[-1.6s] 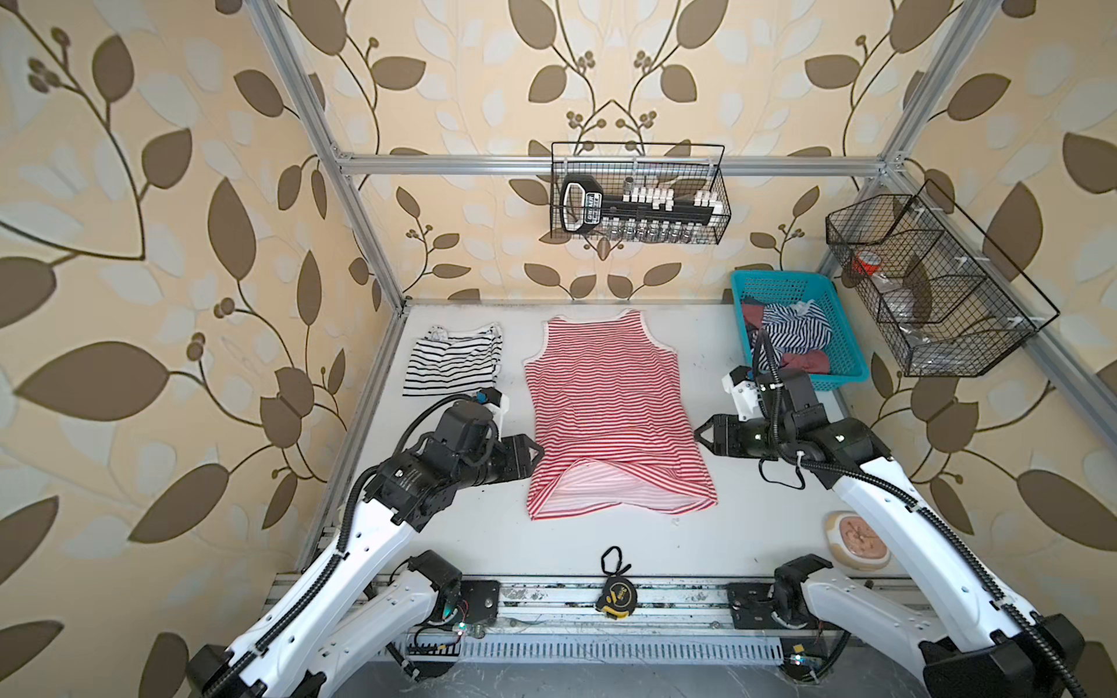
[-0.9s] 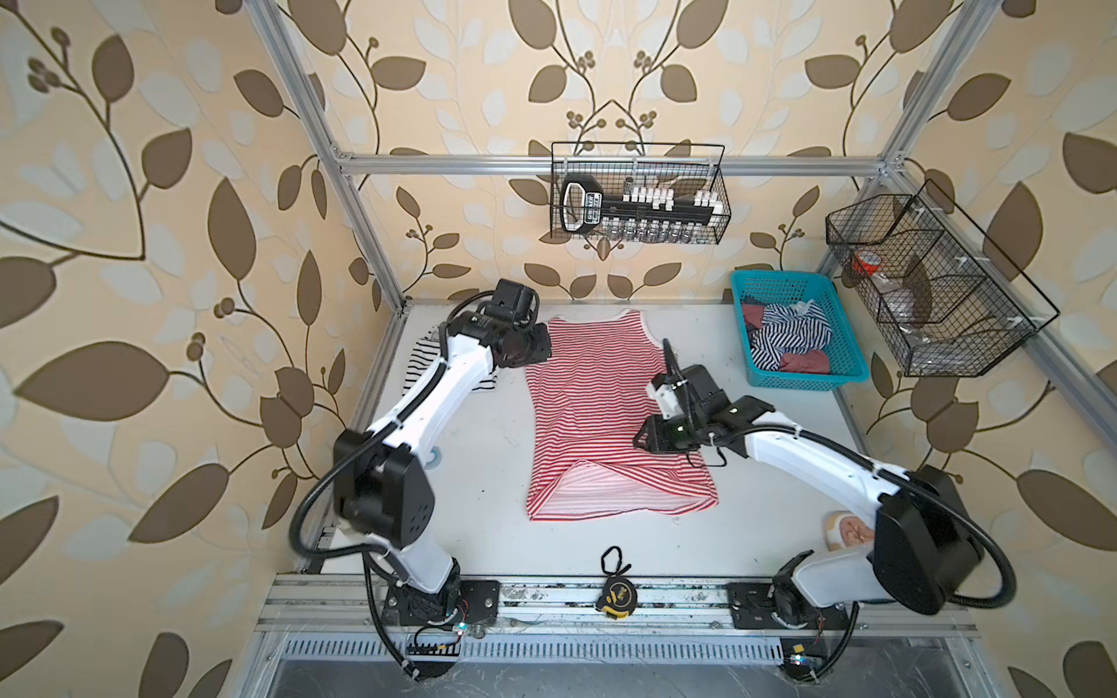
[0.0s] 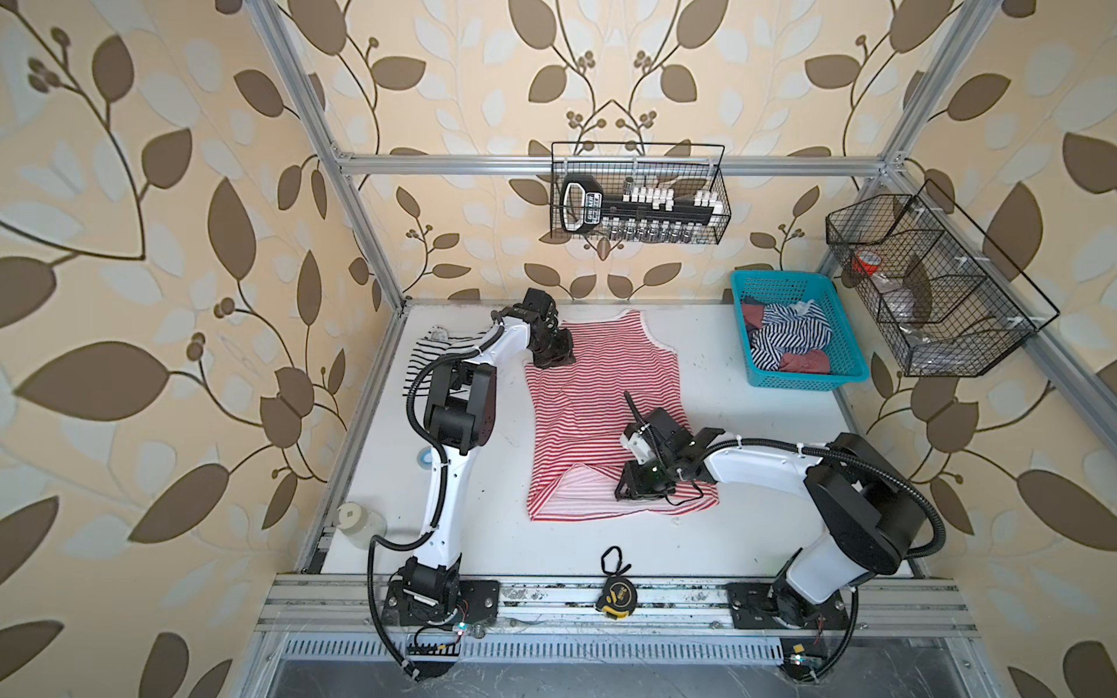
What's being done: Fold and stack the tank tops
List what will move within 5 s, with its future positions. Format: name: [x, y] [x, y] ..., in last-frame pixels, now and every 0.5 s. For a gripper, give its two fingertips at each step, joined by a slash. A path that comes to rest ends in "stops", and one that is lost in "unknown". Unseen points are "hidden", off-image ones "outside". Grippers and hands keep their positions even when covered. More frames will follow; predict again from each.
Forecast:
red and white striped tank top: [613, 421] [613, 433] [613, 446] [614, 443] [616, 439] [617, 444] [614, 445] [614, 447] [613, 445] [612, 439] [611, 435]
robot's left gripper: [575, 358]/[576, 357] [564, 375]/[565, 375] [549, 407]/[549, 407] [543, 414]/[543, 414] [539, 436]/[539, 435] [539, 391]/[548, 385] [564, 380]/[568, 378] [563, 378]/[566, 377] [550, 397]/[552, 396] [540, 394]/[543, 391] [535, 369]/[539, 366]
robot's right gripper: [616, 496]/[626, 496] [661, 482]/[670, 484] [681, 462]/[688, 465] [670, 412]/[673, 413] [652, 374]/[652, 374] [669, 386]/[678, 387] [697, 416]/[697, 416] [697, 414]/[697, 414] [686, 376]/[687, 376] [674, 367]/[678, 368] [692, 375]/[707, 379]

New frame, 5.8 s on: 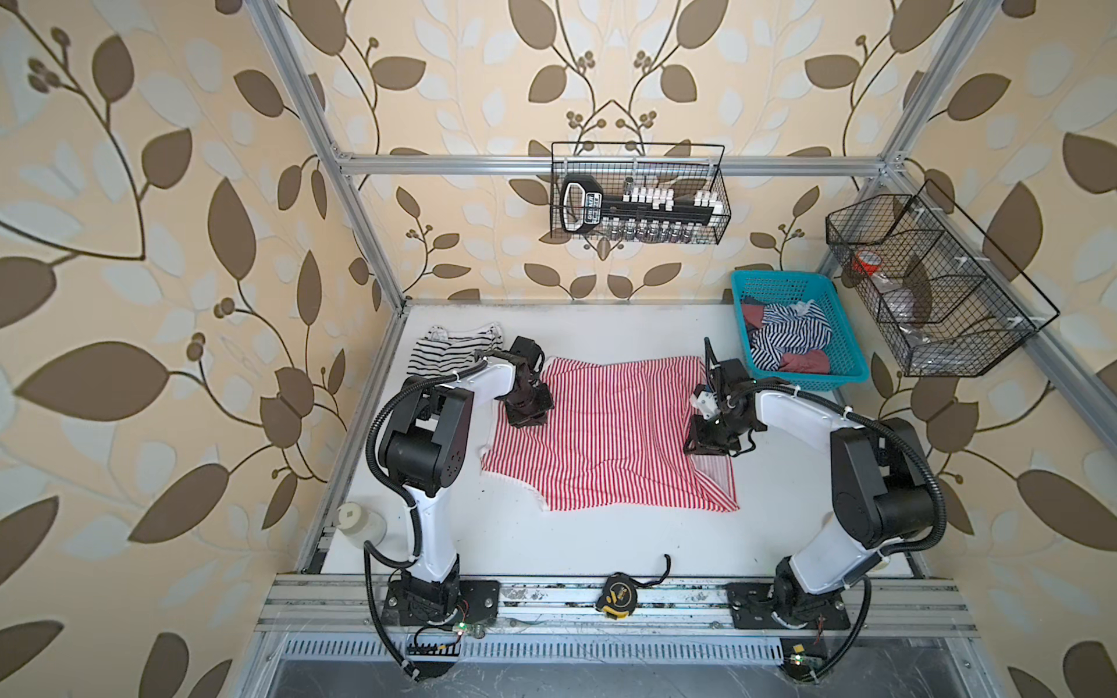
robot's left gripper: [543, 422]/[546, 421] [544, 422]/[545, 421] [543, 421]/[546, 420] [541, 420]/[547, 418] [547, 406]/[552, 405] [546, 406]/[551, 405] [546, 407]/[551, 405] [540, 408]/[545, 406] [534, 407]/[544, 404] [521, 393]/[542, 385] [509, 462]/[533, 456]
robot's right gripper: [685, 451]/[692, 452] [711, 441]/[712, 441] [718, 452]/[730, 456] [706, 392]/[718, 396] [696, 376]/[706, 380] [702, 374]/[713, 377] [703, 375]/[707, 375] [711, 368]/[711, 368] [705, 355]/[715, 357] [703, 360]/[721, 362] [706, 463]/[724, 465]

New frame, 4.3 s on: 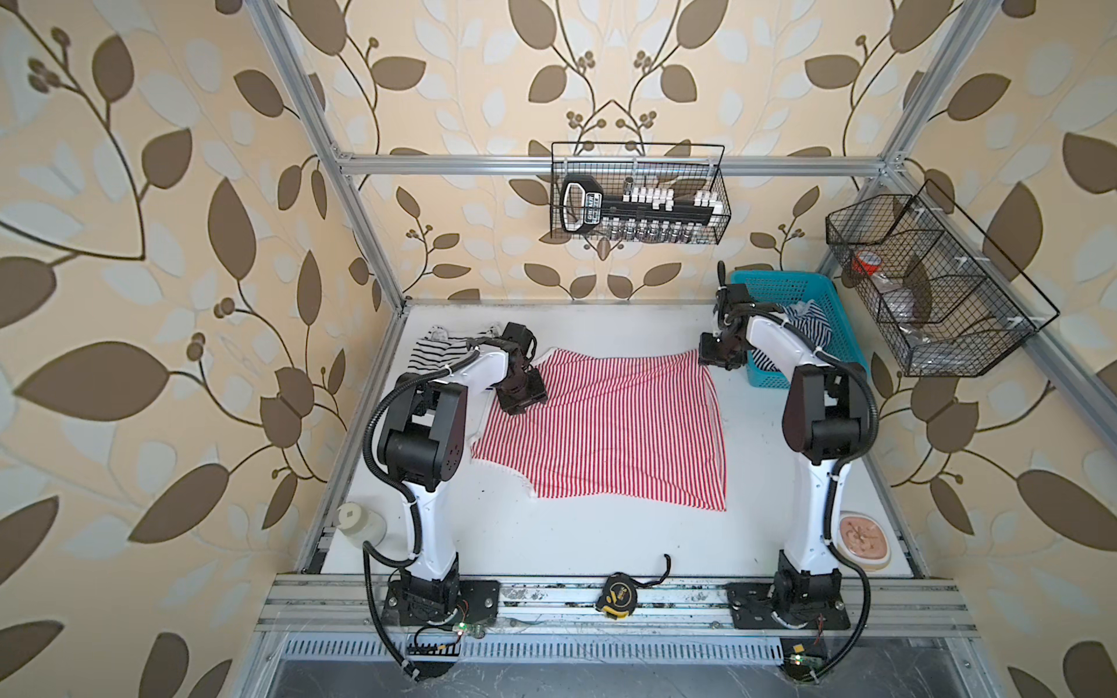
robot's left gripper: [526, 408]/[544, 400] [508, 420]/[532, 413] [513, 496]/[537, 491] [517, 501]/[538, 496] [517, 504]/[537, 499] [523, 500]/[535, 497] [531, 496]/[531, 496] [528, 493]/[528, 493] [531, 477]/[531, 477] [537, 465]/[537, 465] [538, 455]/[538, 455]
robot's right gripper: [700, 361]/[717, 363] [704, 432]/[721, 434] [718, 495]/[736, 499] [721, 509]/[734, 514] [716, 508]/[731, 515] [719, 508]/[727, 512] [722, 509]/[722, 509] [725, 508]/[725, 508] [733, 492]/[733, 492] [729, 474]/[729, 474] [722, 461]/[722, 461]

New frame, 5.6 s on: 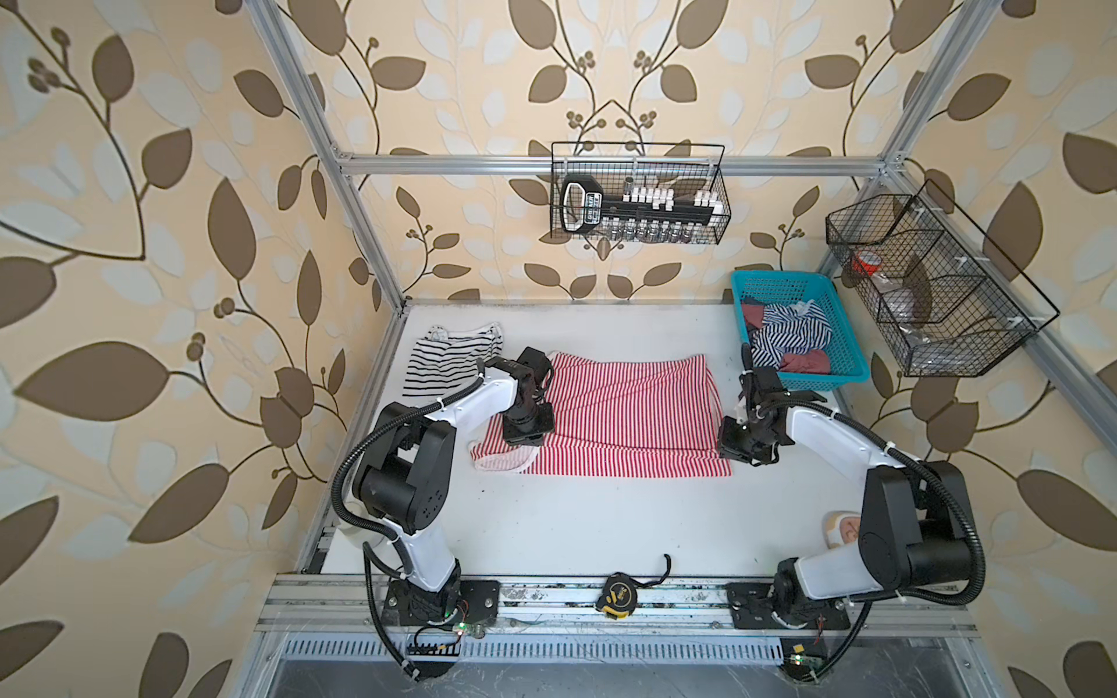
robot's left gripper: [541, 443]/[541, 443] [541, 435]/[541, 435] [542, 433]/[542, 433] [538, 419]/[553, 417] [530, 412]/[545, 410] [532, 439]/[542, 437] [526, 459]/[535, 457] [515, 470]/[530, 466] [543, 373]/[559, 370] [542, 359]/[556, 356] [550, 364]/[562, 361]
robot's right gripper: [722, 454]/[722, 454] [721, 448]/[722, 448] [721, 447]/[721, 447] [715, 432]/[729, 438] [719, 423]/[733, 430] [694, 447]/[696, 448] [694, 459]/[696, 459] [696, 471]/[699, 472] [711, 393]/[724, 399] [698, 370]/[713, 376] [696, 362]/[712, 369]

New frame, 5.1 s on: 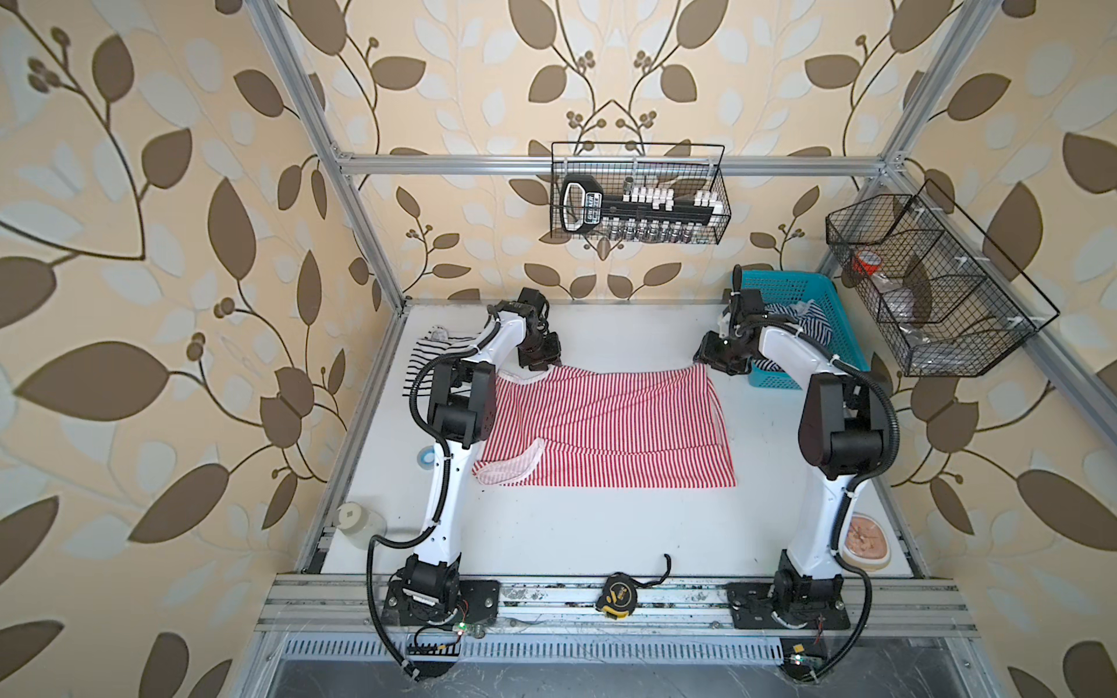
robot's left gripper: [550, 364]/[562, 361] [555, 361]/[560, 360] [558, 358]/[559, 358] [556, 357]/[556, 357] [547, 351]/[547, 351] [546, 349]/[546, 349] [546, 349]/[546, 349] [545, 351]/[545, 351] [539, 363]/[539, 363] [536, 389]/[536, 389] [538, 418]/[538, 418]
robot's right gripper: [695, 358]/[711, 365] [694, 360]/[707, 366] [695, 360]/[707, 365] [700, 365]/[700, 365] [700, 364]/[703, 366] [696, 361]/[706, 366] [697, 360]/[697, 361] [701, 366]/[701, 366] [709, 385]/[709, 385] [717, 408]/[717, 408] [720, 430]/[721, 430]

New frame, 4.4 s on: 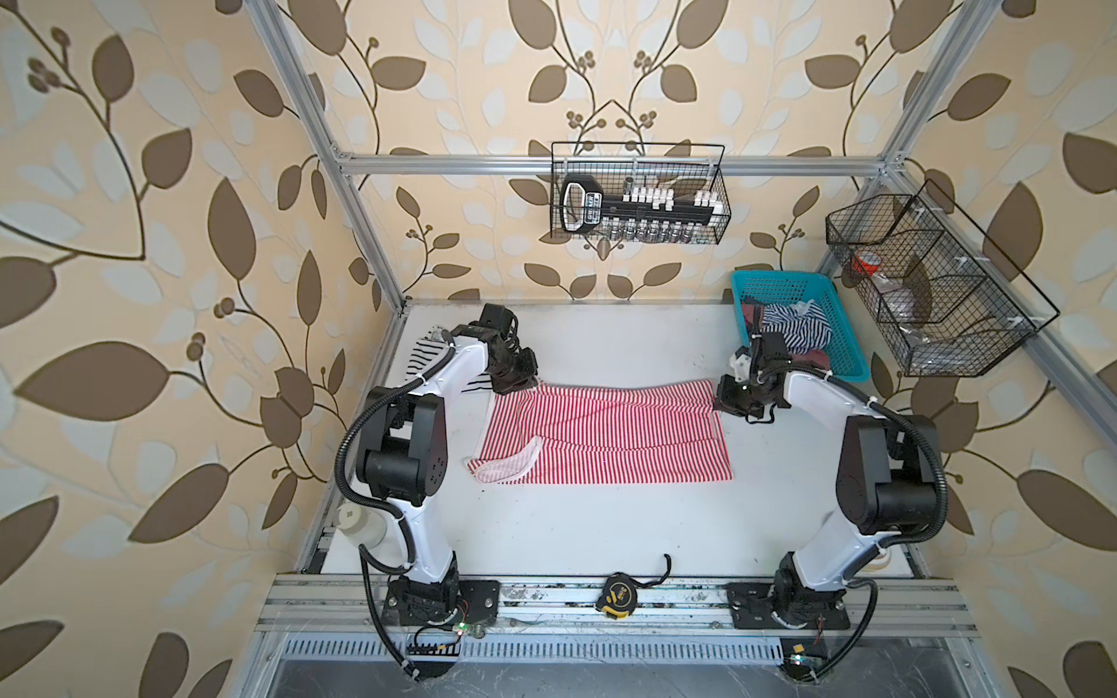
robot's left gripper: [535, 382]/[535, 382] [539, 414]/[539, 414] [535, 425]/[535, 425] [527, 417]/[541, 412] [520, 386]/[534, 382] [498, 403]/[506, 400] [491, 401]/[499, 399] [494, 380]/[508, 373] [538, 394]/[542, 392] [545, 413]/[546, 413] [569, 387]/[569, 387]
robot's right gripper: [715, 405]/[715, 405] [720, 426]/[720, 426] [719, 427]/[733, 432] [704, 402]/[716, 407] [702, 398]/[705, 399] [703, 402]/[703, 402] [711, 412]/[712, 412] [703, 396]/[717, 402] [657, 405]/[659, 405] [650, 434]/[650, 434] [661, 447]/[662, 447]

